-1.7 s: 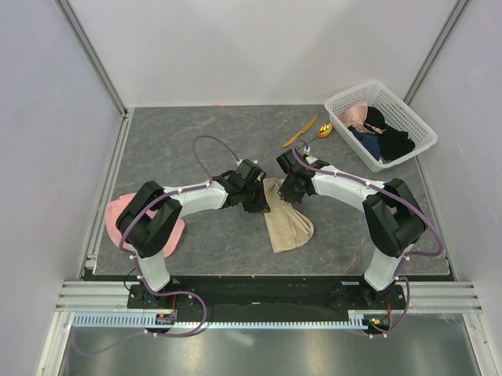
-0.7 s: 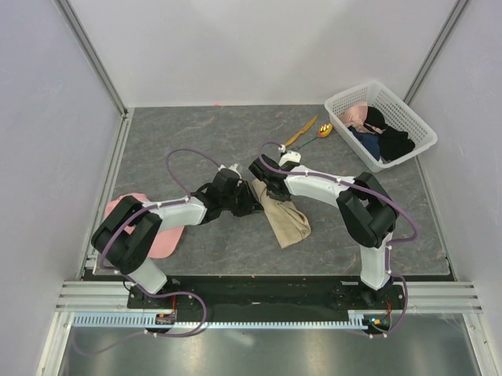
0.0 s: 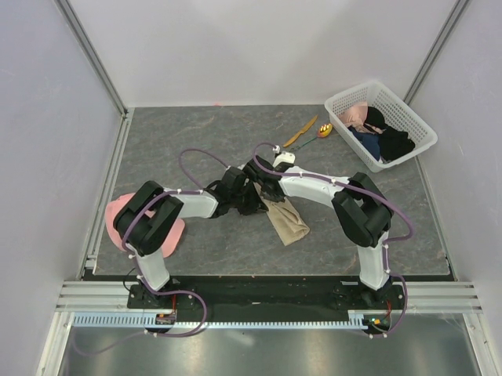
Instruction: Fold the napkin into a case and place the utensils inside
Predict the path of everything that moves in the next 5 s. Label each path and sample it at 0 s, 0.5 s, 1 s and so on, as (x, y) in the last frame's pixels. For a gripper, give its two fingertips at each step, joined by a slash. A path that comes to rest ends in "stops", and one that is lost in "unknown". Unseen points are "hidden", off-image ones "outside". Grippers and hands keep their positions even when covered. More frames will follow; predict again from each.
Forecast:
robot's left gripper: (266, 210)/(267, 209) (252, 208)/(255, 206) (237, 191)/(239, 190) (222, 180)/(223, 178) (225, 173)/(226, 171) (230, 160)/(232, 159) (232, 166)/(234, 164) (246, 177)/(247, 177) (245, 192)/(245, 192) (248, 188)/(248, 188) (254, 186)/(254, 186)
robot's right gripper: (274, 196)/(274, 196) (265, 197)/(268, 198) (265, 197)/(267, 197) (262, 200)/(262, 200) (263, 196)/(263, 196) (262, 202)/(262, 202) (244, 201)/(254, 196) (267, 175)/(283, 176) (256, 184)/(269, 186) (256, 187)/(268, 190) (260, 184)/(269, 187)

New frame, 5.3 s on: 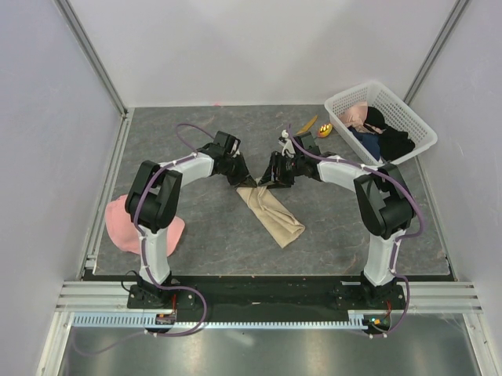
robot's left gripper: (256, 185)/(256, 185) (260, 185)/(260, 185) (254, 183)/(256, 182) (248, 174)/(254, 171) (247, 182)/(258, 179) (244, 186)/(253, 185) (244, 185)/(244, 185) (245, 184)/(245, 183) (244, 182)/(245, 182) (232, 176)/(238, 173) (214, 186)/(217, 184)
robot's right gripper: (260, 184)/(267, 187) (251, 191)/(251, 191) (247, 191)/(251, 192) (245, 189)/(254, 192) (270, 194)/(278, 197) (278, 217)/(284, 219) (276, 234)/(279, 235) (279, 226)/(284, 227) (255, 180)/(262, 180) (243, 184)/(250, 182) (242, 189)/(249, 187)

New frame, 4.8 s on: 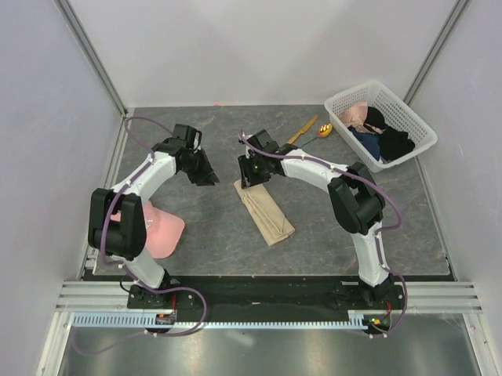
beige napkin: (265, 211) (265, 211) (265, 211) (265, 211) (269, 213) (270, 214) (271, 215) (271, 215) (273, 216) (274, 218) (275, 221)
robot's left gripper: (215, 183)/(219, 181) (212, 186)/(216, 184) (212, 189)/(216, 187) (218, 191)/(222, 189) (239, 191)/(242, 190) (243, 195)/(247, 194) (246, 191)/(250, 191) (246, 191)/(251, 191) (248, 194)/(253, 194) (251, 192)/(251, 192) (246, 190)/(246, 190)
robot's right gripper: (243, 187)/(250, 185) (242, 188)/(247, 186) (242, 192)/(248, 189) (246, 189)/(246, 189) (253, 185)/(253, 185) (253, 188)/(253, 188) (254, 188)/(254, 188) (255, 187)/(255, 187) (256, 189)/(256, 189) (257, 190)/(257, 190) (260, 195)/(260, 195)

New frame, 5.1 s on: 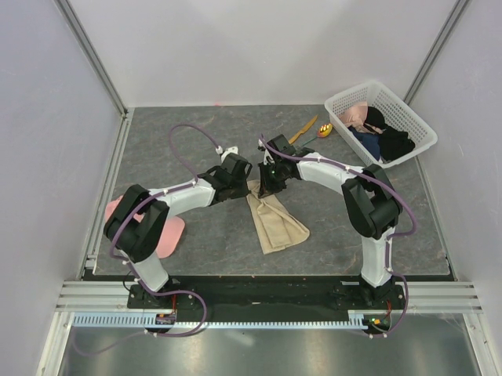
beige napkin: (275, 221) (271, 223) (271, 224) (269, 225) (264, 224) (258, 222) (255, 221) (254, 222) (252, 223) (249, 224) (248, 224)
robot's left gripper: (247, 191)/(247, 191) (249, 190)/(249, 190) (249, 191)/(249, 191) (251, 190)/(251, 190) (248, 194)/(248, 194) (239, 194)/(241, 194) (237, 188)/(242, 187) (236, 189)/(240, 189) (238, 188)/(238, 188) (231, 195)/(231, 195) (222, 191)/(227, 189)
robot's right gripper: (260, 196)/(260, 196) (256, 199)/(256, 199) (257, 200)/(257, 200) (256, 202)/(256, 202) (249, 193)/(249, 193) (243, 197)/(243, 197) (241, 197)/(241, 197) (241, 197)/(241, 197) (239, 198)/(239, 198) (232, 199)/(232, 199) (233, 201)/(233, 201)

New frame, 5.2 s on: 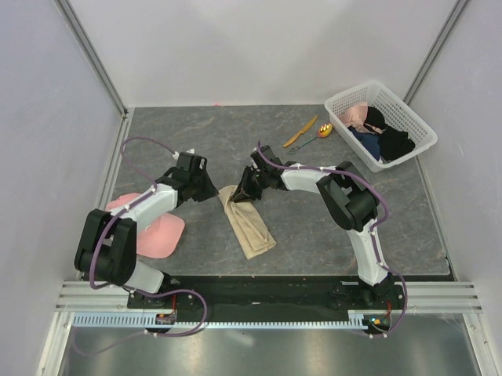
robot's left gripper: (215, 194)/(218, 193) (225, 203)/(225, 203) (225, 205)/(228, 204) (229, 218)/(241, 212) (226, 221)/(236, 216) (231, 221)/(231, 220) (236, 220)/(236, 220) (234, 218)/(242, 214) (231, 212)/(243, 206) (233, 210)/(238, 207) (237, 209)/(237, 209)
robot's right gripper: (232, 201)/(234, 201) (232, 204)/(232, 204) (231, 204)/(231, 204) (230, 206)/(230, 206) (231, 206)/(231, 206) (233, 202)/(236, 204) (238, 198)/(238, 198) (245, 203)/(245, 203) (247, 200)/(247, 200) (247, 201)/(247, 201) (240, 205)/(240, 205)

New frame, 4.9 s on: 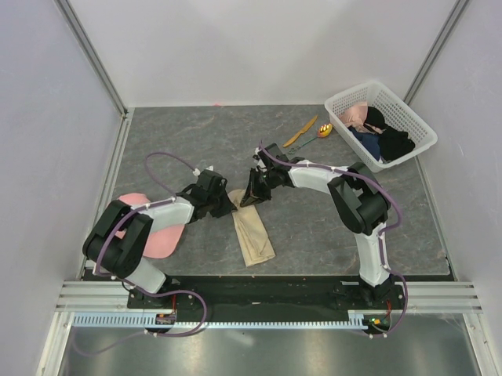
robot's left gripper: (236, 209)/(236, 209) (237, 210)/(237, 210) (236, 210)/(239, 208) (230, 193)/(235, 191) (230, 197)/(236, 196) (234, 198)/(234, 198) (234, 200)/(234, 200) stops

